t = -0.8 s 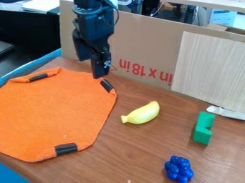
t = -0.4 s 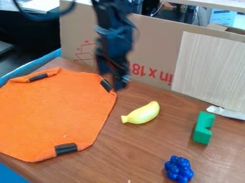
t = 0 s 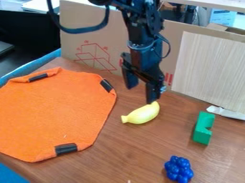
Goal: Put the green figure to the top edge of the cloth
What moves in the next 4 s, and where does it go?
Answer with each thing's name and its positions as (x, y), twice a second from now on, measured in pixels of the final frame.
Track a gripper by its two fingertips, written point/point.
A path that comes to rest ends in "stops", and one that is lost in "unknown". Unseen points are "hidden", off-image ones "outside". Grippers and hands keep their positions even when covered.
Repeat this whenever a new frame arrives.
green arch block: (204, 128) (204, 128) (204, 128) (201, 130) (188, 123) (148, 103) (97, 87) (78, 85) (81, 89)
black robot gripper: (129, 88)/(150, 104) (153, 99)/(176, 111) (176, 110)/(202, 119) (187, 121)/(207, 128) (178, 120)/(192, 123) (138, 102)/(151, 103) (88, 90)/(101, 86) (69, 88)/(82, 83) (72, 92)/(88, 91)

